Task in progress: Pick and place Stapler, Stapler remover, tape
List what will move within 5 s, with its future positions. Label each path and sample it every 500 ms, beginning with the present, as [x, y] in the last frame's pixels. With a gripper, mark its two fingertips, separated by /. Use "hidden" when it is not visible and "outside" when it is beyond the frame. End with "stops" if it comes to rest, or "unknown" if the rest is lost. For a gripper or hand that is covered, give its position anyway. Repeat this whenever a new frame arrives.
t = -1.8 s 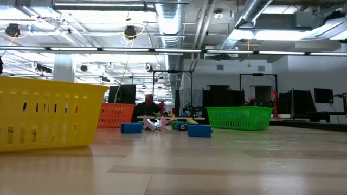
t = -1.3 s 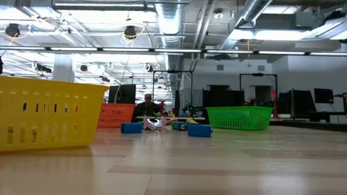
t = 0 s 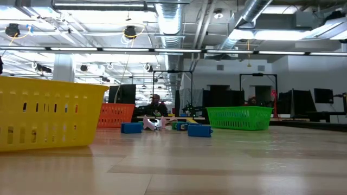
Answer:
blue mini stapler: hidden hidden hidden hidden hidden hidden hidden [86, 48] [77, 61] [65, 65] [55, 105]
robot's left gripper: outside outside outside outside outside outside [94, 11]/[88, 5] [78, 63]/[72, 59] [74, 72]/[67, 68] [57, 68]/[46, 61] [60, 69]/[44, 59]

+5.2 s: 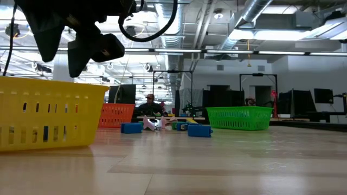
robot's left gripper: [71, 75]/[47, 60] [103, 18]/outside outside [125, 2]/outside [125, 1]/outside [126, 1]/outside stops
robot's right gripper: outside outside outside [199, 10]/[195, 28] [211, 56]/[205, 68] [214, 125]/[213, 126] [201, 125]/[203, 124] [196, 127]/[198, 127] [199, 131]/[200, 130] [203, 135]/[204, 135] [204, 136]/[204, 135]

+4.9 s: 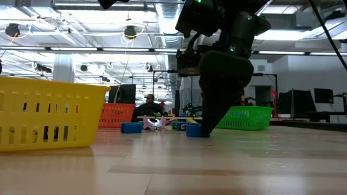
blue mini stapler: [198, 131] [199, 130] [181, 100] [162, 50] [151, 4] hidden hidden hidden hidden hidden hidden
robot's left gripper: [127, 0]/outside outside outside outside outside outside outside outside outside outside outside
robot's right gripper: [204, 136]/[204, 135] [205, 136]/[205, 135] [191, 112]/[192, 113] [162, 48]/[163, 50] [154, 8]/[154, 10] [161, 17]/[162, 19] outside outside outside stops

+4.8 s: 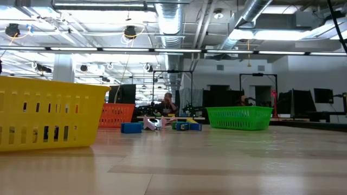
robot's right gripper: outside outside outside outside outside outside outside outside outside [242, 6]/[242, 6] outside

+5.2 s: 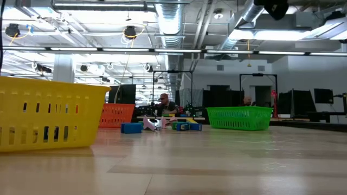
blue mini stapler: hidden [46, 48] [44, 69] [60, 114] [66, 133] stops
robot's left gripper: outside [48, 52]/[35, 46] [50, 74]/[33, 69] [72, 65]/[33, 49] [135, 34]/[128, 23] [150, 82]/[151, 77] [142, 103]/[147, 98] [137, 99]/[144, 92] [129, 126]/[136, 125] [130, 128]/[137, 128] [131, 128]/[135, 128]
robot's right gripper: [254, 2]/[254, 2] [251, 9]/[251, 9] [252, 11]/[252, 11] [252, 12]/[252, 12] [249, 16]/[249, 16] [248, 23]/[248, 23] stops

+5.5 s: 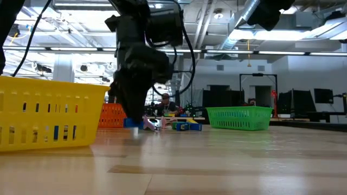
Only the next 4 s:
blue mini stapler: [133, 123] [121, 75] [108, 28] [81, 68] [54, 109] [38, 134] stops
robot's left gripper: [134, 123]/[137, 122] [145, 65]/[147, 61] [110, 31]/[105, 24] [59, 31]/[45, 23] [75, 30]/[46, 13] [104, 34]/[75, 14] [147, 35]/[138, 22] [151, 4]/outside outside
robot's right gripper: [248, 23]/[248, 23] [248, 23]/[248, 23] [248, 23]/[248, 23] [247, 23]/[247, 23] [248, 23]/[248, 23] [248, 23]/[248, 23] [247, 23]/[247, 23] [233, 19]/[233, 19] [219, 52]/[218, 55]

